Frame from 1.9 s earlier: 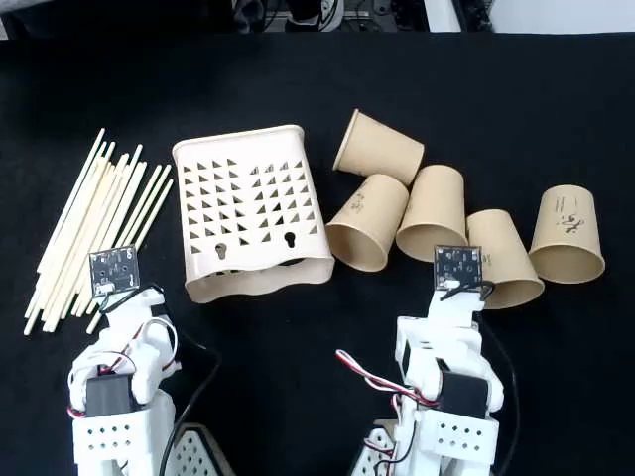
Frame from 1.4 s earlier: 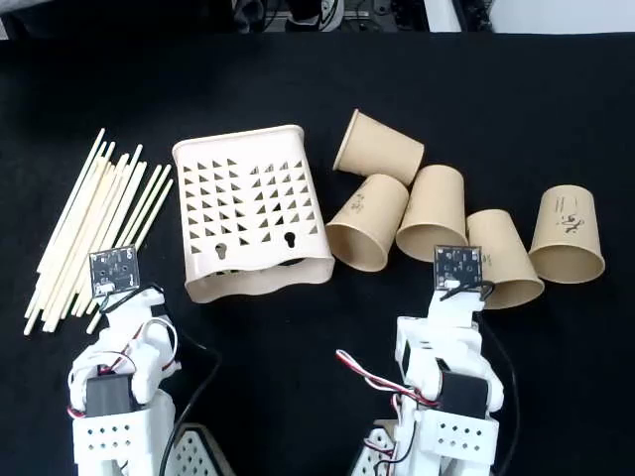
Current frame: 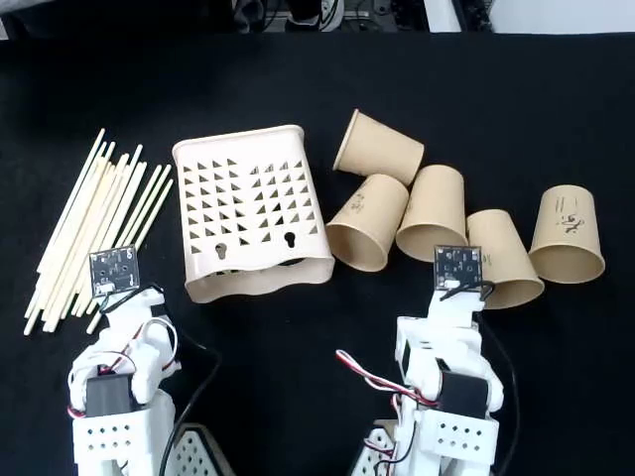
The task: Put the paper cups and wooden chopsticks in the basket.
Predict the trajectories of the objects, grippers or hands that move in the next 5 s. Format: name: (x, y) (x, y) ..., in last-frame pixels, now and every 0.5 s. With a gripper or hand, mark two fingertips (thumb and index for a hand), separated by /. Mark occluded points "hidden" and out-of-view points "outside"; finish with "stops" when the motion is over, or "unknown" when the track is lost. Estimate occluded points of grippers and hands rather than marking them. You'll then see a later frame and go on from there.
beige perforated basket: (252, 213) (252, 213) (270, 208) (278, 206) (278, 206) (268, 192) (282, 204) (275, 230) (242, 177) (235, 171) (235, 175)
brown paper cup: (368, 222) (368, 222) (388, 210) (398, 207) stops
brown paper cup: (434, 214) (434, 214) (450, 215) (462, 217) stops
brown paper cup: (502, 261) (502, 261) (518, 262) (531, 263) stops
brown paper cup: (567, 235) (567, 235) (579, 237) (602, 239) stops
brown paper cup: (377, 149) (377, 149) (383, 134) (393, 113) (391, 116) stops
left gripper: (127, 309)/(137, 309) (135, 309)/(145, 309) (197, 283)/(210, 284) (192, 283)/(212, 288) (215, 286)/(259, 307) (199, 250)/(227, 258) (201, 231)/(213, 235) (188, 216)/(196, 219) (158, 189)/(202, 176) (110, 202)/(167, 185) (89, 237)/(143, 222)
right gripper: (435, 317)/(446, 317) (429, 317)/(440, 317) (428, 317)/(439, 317) (428, 317)/(439, 317) (428, 317)/(439, 317) (428, 317)/(439, 317) (428, 317)/(439, 317) (428, 317)/(439, 317) (428, 317)/(439, 317) (463, 316)/(476, 318) (463, 295)/(480, 294)

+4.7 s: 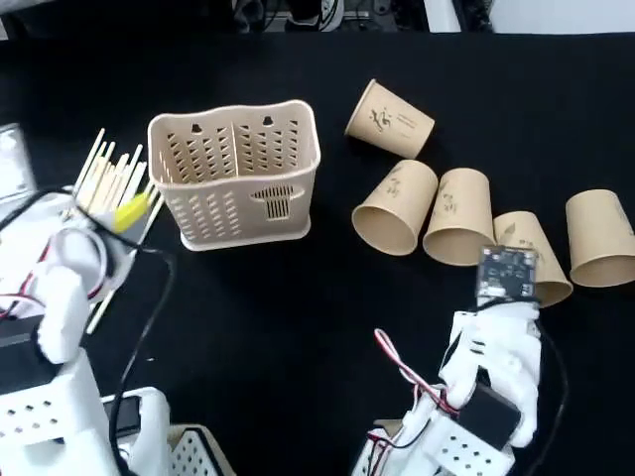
brown paper cup: (395, 207) (396, 206) (396, 204) (395, 203) (384, 207) (375, 194) (296, 175) (278, 130) (285, 138) (271, 147) (272, 147)
left gripper: (89, 211)/(148, 194) (89, 254)/(139, 241) (88, 297)/(131, 287) (87, 323)/(126, 314) stops
right gripper: (481, 315)/(494, 318) (451, 282)/(471, 277) (420, 248)/(448, 236) (405, 226)/(431, 211) (409, 218)/(418, 213) (407, 194)/(418, 189) (335, 163)/(349, 156) (310, 125)/(322, 121) (313, 134)/(329, 127) (306, 149)/(343, 131) (405, 176)/(444, 156)

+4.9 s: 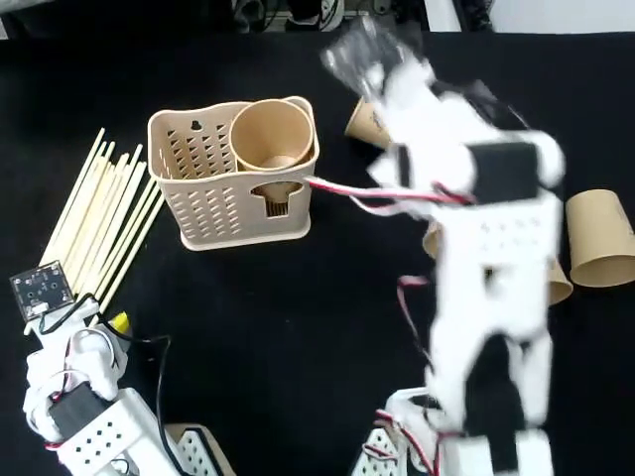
brown paper cup: (460, 217) (460, 217) (457, 219) (439, 231) (404, 220) (341, 169) (296, 136) (285, 129) (278, 135) (271, 141) (271, 141)
right gripper: (398, 166)/(439, 146) (433, 216)/(468, 196) (462, 256)/(488, 239) (460, 258)/(471, 251) (433, 228)/(444, 222) (376, 146)/(389, 140) (327, 131)/(339, 126) (314, 129)/(326, 123) (371, 154)/(394, 138) (429, 179)/(462, 154) (514, 299)/(546, 276)

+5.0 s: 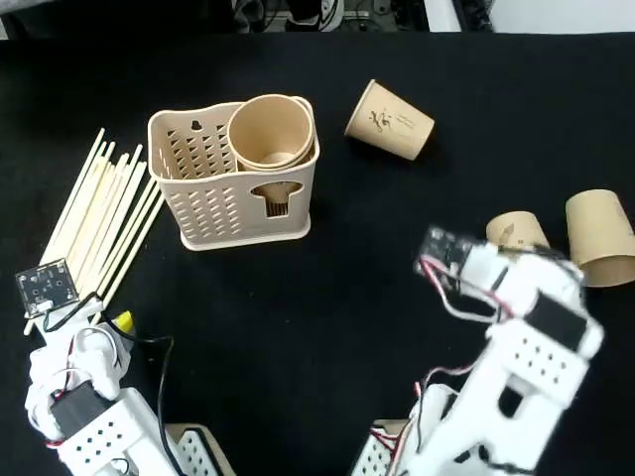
brown paper cup: (527, 263) (530, 261) (521, 263) (483, 253) (382, 199) (300, 157) (285, 136) (275, 126) (273, 130) (271, 134) (270, 136)
right gripper: (514, 299)/(546, 276) (526, 304)/(553, 281) (528, 300)/(543, 290) (507, 265)/(518, 260) (423, 186)/(436, 182) (335, 127)/(348, 123) (315, 123)/(328, 118) (293, 113)/(313, 106) (266, 94)/(303, 82) (240, 74)/(293, 58) (332, 112)/(385, 86)

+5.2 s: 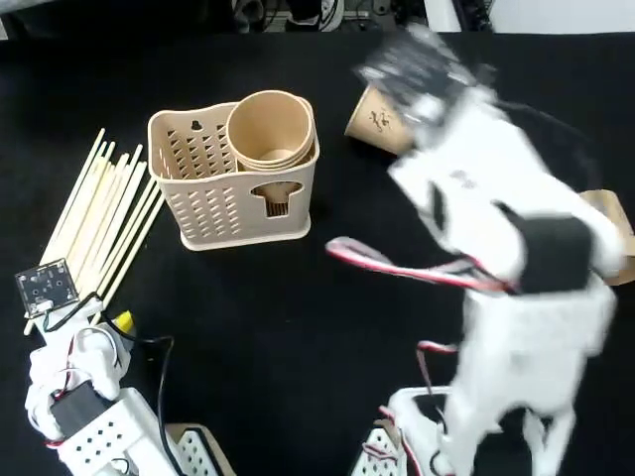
brown paper cup: (602, 239) (602, 239) (602, 239) (555, 218) (507, 198) (459, 178) (396, 160) (333, 142) (284, 127) (267, 126) (269, 131)
right gripper: (401, 142)/(449, 111) (573, 264)/(610, 237) (599, 280)/(627, 257) (563, 248)/(585, 231) (526, 217)/(544, 206) (489, 185)/(502, 180) (428, 161)/(440, 156) (366, 137)/(378, 132) (318, 117)/(333, 111) (305, 104)/(333, 97) (326, 100)/(362, 90)

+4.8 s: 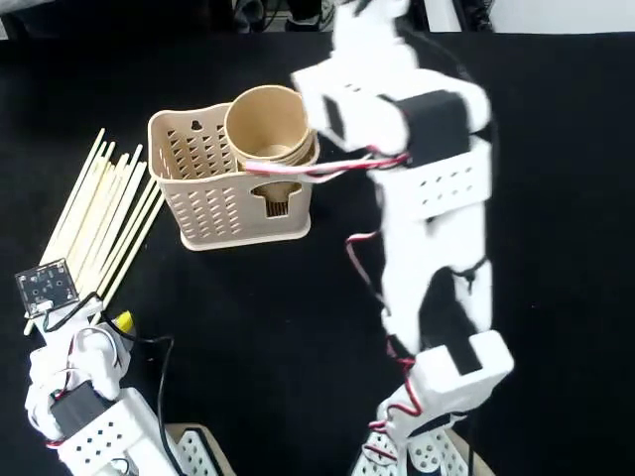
brown paper cup: hidden hidden (389, 120) (392, 122) (410, 143) (407, 122) (383, 64) (264, 77) (258, 95) (265, 89) (267, 118)
right gripper: (314, 97)/(351, 87) (344, 104)/(379, 95) (367, 113)/(399, 103) (373, 114)/(389, 107) (407, 122)/(418, 118) (428, 107)/(439, 106) (416, 62)/(428, 62) (305, 53)/(318, 50) (293, 74)/(306, 70) (296, 76)/(309, 72) (282, 95)/(316, 85)
human hand: outside outside (347, 424)/(405, 434) (371, 447)/(422, 438) outside outside outside outside outside outside outside

